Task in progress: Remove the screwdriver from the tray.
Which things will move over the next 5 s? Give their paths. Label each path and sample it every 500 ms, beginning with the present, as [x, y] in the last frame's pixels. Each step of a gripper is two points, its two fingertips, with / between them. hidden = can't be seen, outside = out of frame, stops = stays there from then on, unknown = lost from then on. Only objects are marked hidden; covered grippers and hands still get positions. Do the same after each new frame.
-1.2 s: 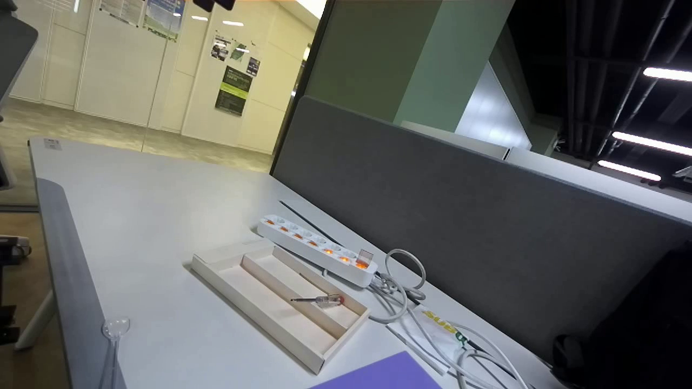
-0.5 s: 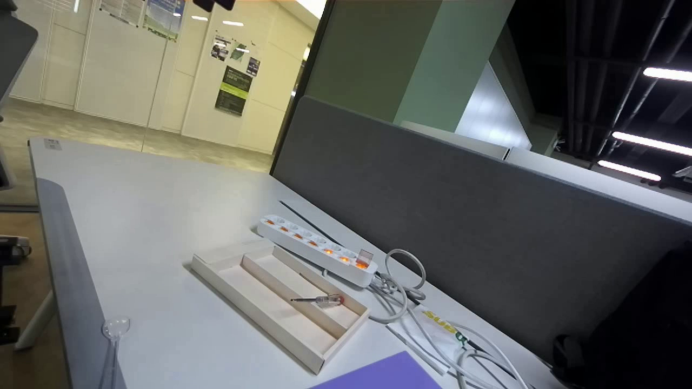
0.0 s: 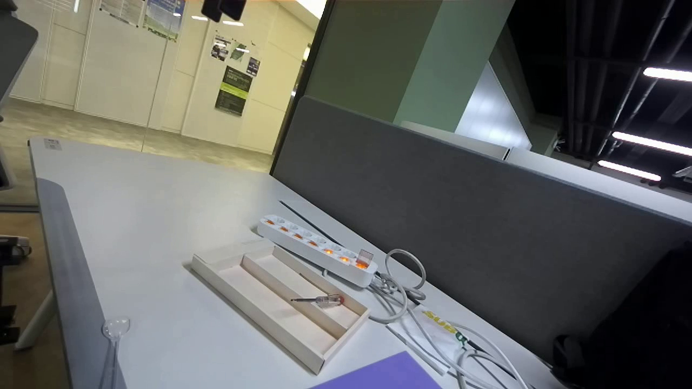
gripper: [232, 17]/[214, 18] [283, 119]/[263, 112] [300, 169]/[275, 156] [316, 197]/[292, 179] [321, 203]/[298, 184] [342, 252]/[319, 227] [348, 283]/[325, 257] [342, 284]/[317, 260] [339, 288]/[314, 263] [334, 303]/[308, 277] [333, 307]/[309, 284]

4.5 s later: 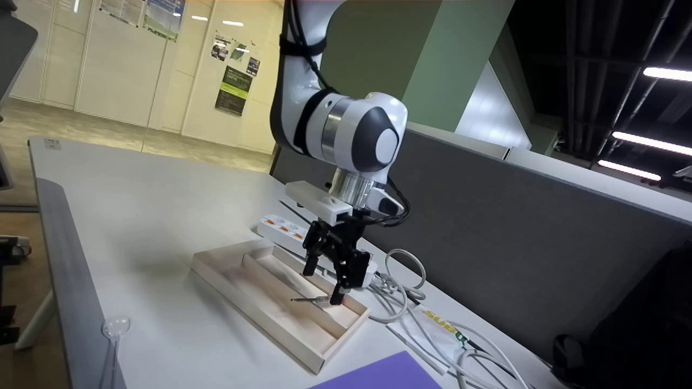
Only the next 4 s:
clear screwdriver with red cap: [320, 299] [320, 299] [329, 300] [351, 300] [378, 319] [384, 363] hidden hidden hidden
gripper: [334, 302]/[309, 276] [333, 306]/[309, 283] [333, 313]/[322, 302] [342, 305]/[336, 300] [392, 320]/[385, 314] [397, 378]/[391, 369] outside outside outside/[352, 382]

